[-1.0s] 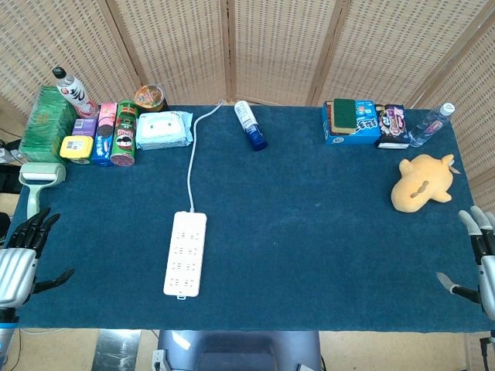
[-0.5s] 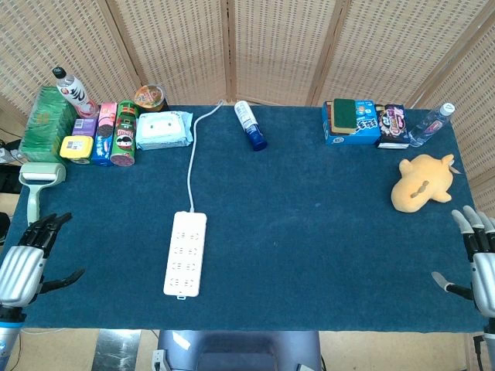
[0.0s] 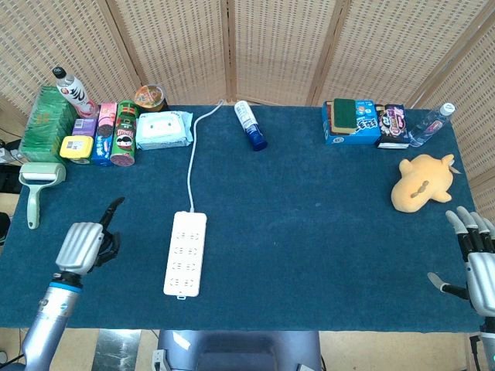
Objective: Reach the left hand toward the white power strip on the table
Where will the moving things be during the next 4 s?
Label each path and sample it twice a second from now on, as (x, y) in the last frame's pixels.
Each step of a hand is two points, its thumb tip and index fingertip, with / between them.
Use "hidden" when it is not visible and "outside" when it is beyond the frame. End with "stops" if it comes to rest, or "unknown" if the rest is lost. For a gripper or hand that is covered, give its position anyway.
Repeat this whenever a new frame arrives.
left robot hand: (118, 233)/(124, 198) (161, 234)/(172, 214) (169, 239)/(180, 220) (175, 239)/(185, 222) (180, 239)/(190, 223) (179, 240)/(189, 224) (178, 240)/(187, 224) (174, 237)/(184, 218) (168, 232)/(178, 208)

